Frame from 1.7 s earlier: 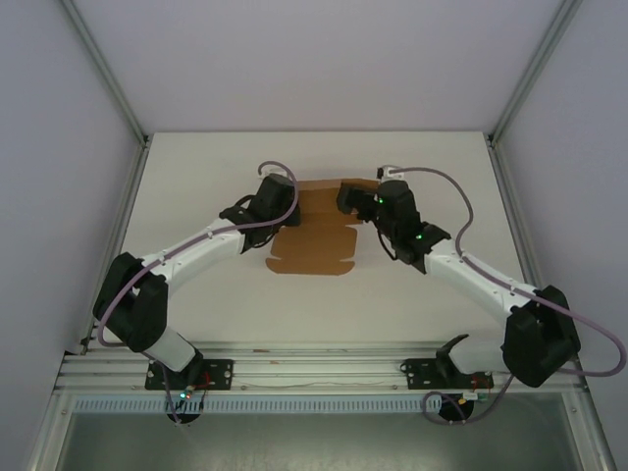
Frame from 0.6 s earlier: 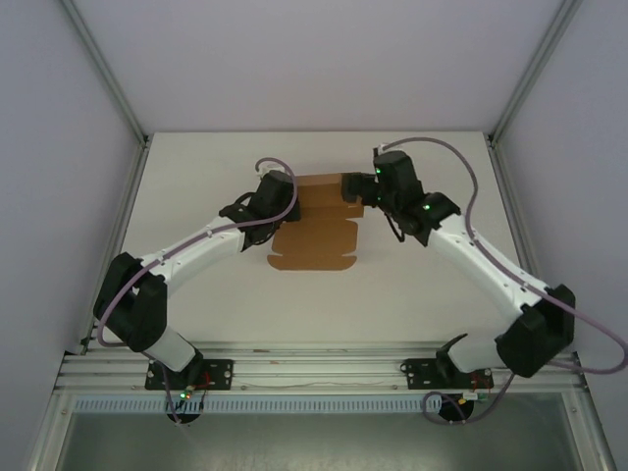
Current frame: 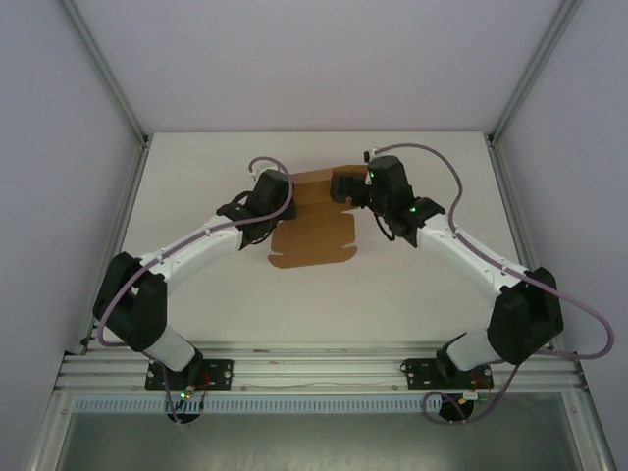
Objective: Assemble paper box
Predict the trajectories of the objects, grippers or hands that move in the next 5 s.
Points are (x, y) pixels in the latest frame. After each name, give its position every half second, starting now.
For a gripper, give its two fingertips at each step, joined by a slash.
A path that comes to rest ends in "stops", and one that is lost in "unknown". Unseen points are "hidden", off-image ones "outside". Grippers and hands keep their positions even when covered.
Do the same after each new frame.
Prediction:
brown cardboard box: (314, 214) (318, 212) (319, 212) (313, 212) (310, 220) (311, 226) (309, 232) (311, 229) (316, 222) (321, 217) (325, 215)
robot's right gripper: (330, 188)/(363, 180) (369, 208)/(403, 204) (361, 208)/(394, 204) (342, 208)/(373, 199) (348, 201)/(383, 193) (389, 186)/(419, 181) (351, 218)/(367, 205) (331, 217)/(343, 205) (328, 203)/(340, 196) (330, 197)/(337, 193) (343, 185)/(345, 184)

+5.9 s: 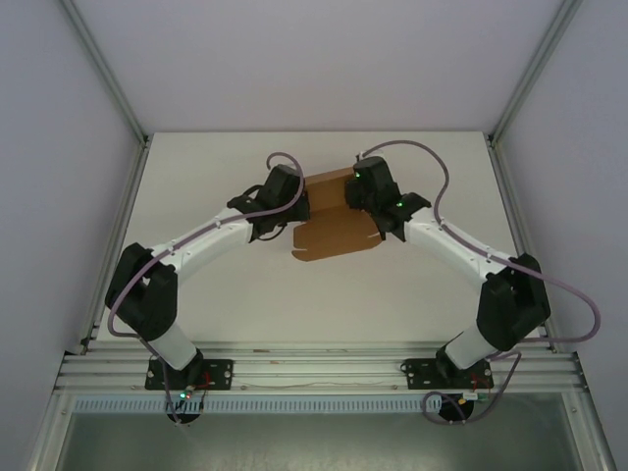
brown cardboard box: (333, 213) (331, 214) (328, 214) (311, 230) (305, 257) (313, 267) (316, 266) (319, 265) (317, 253) (316, 238) (327, 236)
robot's left gripper: (303, 201)/(305, 201) (300, 197)/(302, 197) (300, 196)/(302, 195) (292, 190)/(294, 190) (321, 230)/(321, 232) (326, 240)/(326, 247) (333, 212)/(337, 247) (246, 168)/(283, 180) (202, 223)/(240, 219) (205, 222)/(243, 216) (252, 206)/(282, 220)
robot's right gripper: (345, 188)/(359, 184) (351, 190)/(352, 189) (353, 193)/(355, 192) (347, 194)/(383, 188) (387, 224)/(424, 225) (393, 230)/(429, 233) (398, 232)/(435, 233) (352, 252)/(374, 230) (324, 248)/(328, 239) (344, 250)/(348, 248) (336, 243)/(362, 233)

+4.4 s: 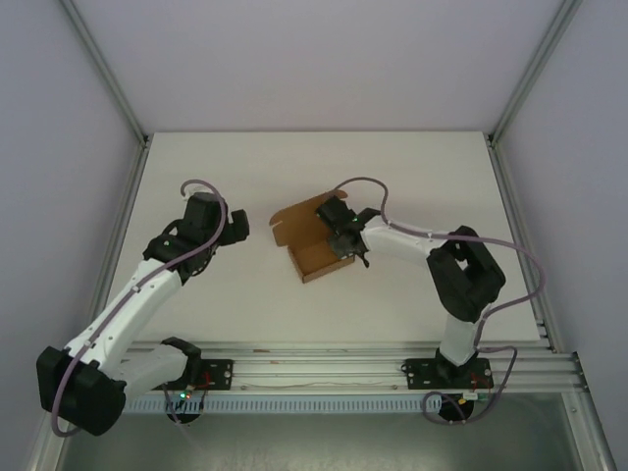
brown cardboard box: (314, 238) (327, 236) (327, 236) (327, 236) (327, 230) (330, 218) (335, 214) (334, 216) (329, 225) (322, 235) (318, 237)
robot's left gripper: (203, 223)/(241, 217) (243, 205)/(276, 214) (280, 188)/(297, 217) (290, 197)/(298, 218) (299, 216)/(299, 217) (306, 191)/(307, 192) (313, 193)/(314, 193) (314, 204)/(315, 204) (308, 219)/(318, 219) (283, 213)/(318, 213) (275, 215)/(303, 207)
robot's right gripper: (339, 248)/(343, 245) (339, 248)/(361, 242) (348, 227)/(365, 196) (352, 224)/(355, 213) (356, 218)/(356, 218) (350, 208)/(351, 208) (350, 202)/(350, 202) (351, 211)/(352, 211) (349, 226)/(350, 225) (345, 232)/(346, 232) (340, 233)/(341, 232)

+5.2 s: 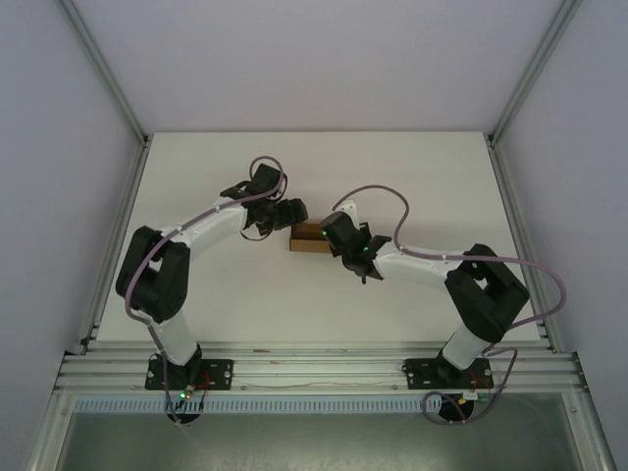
brown cardboard box: (317, 237) (321, 230) (323, 231) (323, 232) (323, 234) (318, 231) (322, 232) (328, 240) (329, 229) (330, 228) (326, 245)
robot's left gripper: (281, 222)/(305, 215) (291, 231)/(308, 226) (297, 230)/(312, 227) (302, 229)/(308, 228) (301, 229)/(303, 229) (299, 228)/(301, 227) (286, 204)/(310, 210) (298, 209)/(310, 246) (305, 218)/(312, 256) (306, 222)/(309, 238) (305, 235)/(307, 249)
robot's right gripper: (340, 232)/(341, 232) (338, 250)/(350, 243) (341, 251)/(373, 238) (347, 220)/(375, 222) (334, 225)/(354, 234) (331, 222)/(339, 230) (333, 217)/(339, 223) (342, 227)/(350, 239) (342, 220)/(346, 233) (342, 219)/(347, 235) (379, 203)/(406, 215)

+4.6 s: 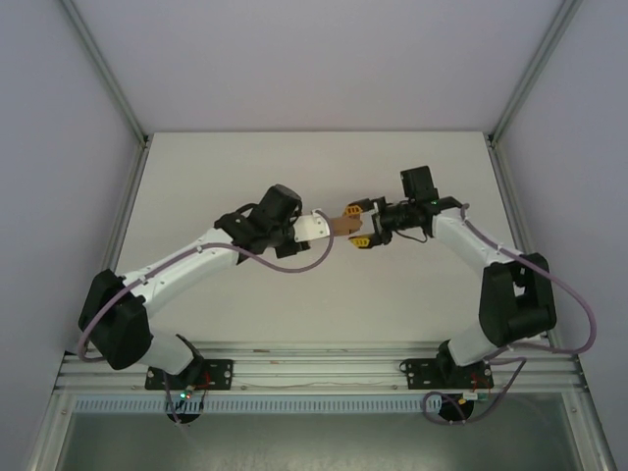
brown cardboard box: (330, 229) (326, 247) (324, 259) (325, 260) (325, 259) (326, 257) stops
robot's left gripper: (306, 222)/(309, 238) (307, 241)/(308, 255) (312, 251)/(313, 266) (313, 253)/(313, 266) (313, 254)/(314, 266) (315, 251)/(317, 263) (317, 248)/(319, 260) (317, 248)/(319, 259) (316, 247)/(318, 259) (314, 233)/(322, 261) (281, 230)/(299, 250)
robot's right gripper: (341, 217)/(348, 238) (383, 209)/(411, 213) (358, 250)/(372, 231) (351, 247)/(360, 230) (349, 244)/(351, 241) (348, 241)/(348, 241) stops

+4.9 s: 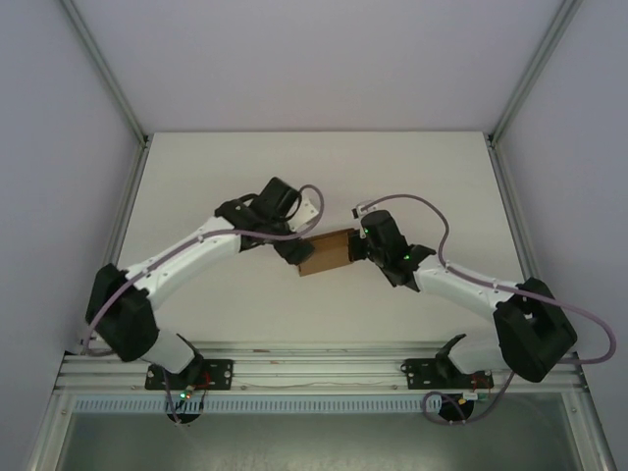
robot's left gripper: (290, 222)/(310, 249) (281, 231)/(293, 242) (292, 237)/(295, 239) (295, 238)/(296, 238) (296, 236)/(297, 236) (296, 243)/(297, 243) (296, 242)/(297, 242) (297, 241)/(298, 241) (282, 249)/(303, 254) (273, 231)/(301, 231) (287, 246)/(298, 245)
robot's right gripper: (346, 237)/(346, 236) (346, 237)/(346, 237) (345, 236)/(346, 236) (345, 240)/(345, 240) (346, 241)/(346, 241) (346, 244)/(346, 243) (339, 252)/(363, 240) (343, 235)/(367, 230) (343, 240)/(365, 237) (343, 241)/(364, 238) (343, 241)/(360, 240)

